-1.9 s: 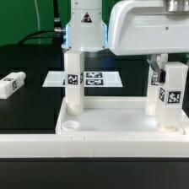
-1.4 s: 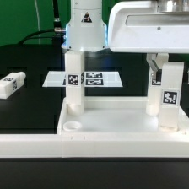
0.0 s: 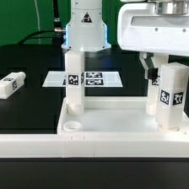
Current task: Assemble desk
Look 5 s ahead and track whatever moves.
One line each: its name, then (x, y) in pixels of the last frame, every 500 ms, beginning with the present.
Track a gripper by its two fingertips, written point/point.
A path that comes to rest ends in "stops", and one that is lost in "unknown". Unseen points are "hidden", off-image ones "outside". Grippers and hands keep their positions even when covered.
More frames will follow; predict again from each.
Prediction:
white square desk top: (124, 119) (124, 119) (124, 119) (124, 119) (123, 119) (124, 119) (124, 119) (124, 119) (124, 119) (122, 119) (119, 118)
gripper: (155, 80)/outside (152, 81)/outside (152, 82)/outside (163, 82)/(180, 82) (162, 82)/(181, 83) (166, 81)/(181, 84) (164, 79)/(187, 86) (158, 79)/outside (153, 82)/outside (152, 84)/outside (161, 84)/(179, 83)

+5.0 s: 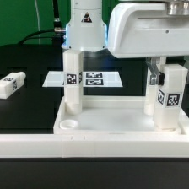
gripper: (161, 84)/(179, 83) (162, 84)/(181, 84) (164, 83)/(181, 86) (167, 83)/(181, 87) (154, 81)/outside (152, 85)/outside (152, 87)/(187, 84) (158, 86)/(180, 84) (160, 86)/(178, 86) (164, 84)/(182, 86) (167, 84)/(182, 88)

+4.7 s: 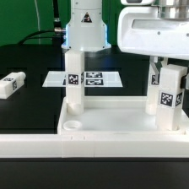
white square desk top: (122, 119) (122, 119) (122, 119) (122, 119) (122, 119) (122, 119) (120, 118) (117, 116) (106, 110) (110, 115) (100, 113)
white tagged desk leg: (171, 97) (171, 98) (172, 98) (172, 98) (172, 98) (172, 98) (171, 97) (167, 97) (148, 97) (158, 94) (146, 89)
white tagged desk leg: (75, 78) (75, 78) (75, 78) (75, 78) (75, 78) (75, 78) (76, 77) (76, 74) (82, 64) (71, 74) (60, 72)
white tagged desk leg: (157, 79) (157, 79) (157, 79) (157, 79) (157, 79) (157, 79) (157, 79) (157, 79) (155, 79) (149, 76) (136, 72)
gripper: (165, 84)/(183, 87) (164, 83)/(184, 89) (154, 83)/outside (152, 85)/outside (153, 87)/outside (158, 87)/(181, 85) (162, 87)/(178, 85) (159, 86)/(177, 87) (141, 84)/(158, 88) (129, 67)/(166, 72) (100, 56)/(136, 61)

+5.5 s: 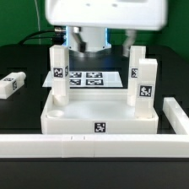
gripper: (88, 54)/(123, 56) (37, 39)/(68, 40) (34, 41)/(65, 41) outside/(23, 51) outside/(22, 57) outside/(20, 65) outside/(23, 68) outside/(19, 70) outside/(17, 72) outside/(16, 72) outside/(16, 76)

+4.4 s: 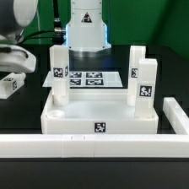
white tagged desk leg: (10, 85) (10, 85) (10, 85) (9, 82) (6, 78) (4, 70) (3, 58) (2, 56) (1, 63) (1, 64) (11, 58)
gripper: outside/(16, 71) outside/(16, 75) outside/(17, 84) outside/(15, 86) outside/(9, 85) outside/(8, 63) outside/(5, 62) outside outside outside outside/(10, 48)

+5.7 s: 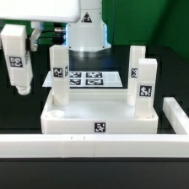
white tagged desk leg: (17, 58) (27, 61) (36, 63) (40, 63) (42, 65) (43, 67) (45, 68) (51, 70) (53, 76) stops
gripper: (6, 49)/(24, 50) (21, 51)/(39, 52) (29, 54)/(46, 53) (31, 54)/(49, 53) (35, 55)/(53, 55) (37, 58)/(55, 59) (36, 57)/(54, 58) (42, 59)/(60, 60) (44, 64)/(61, 65) stops

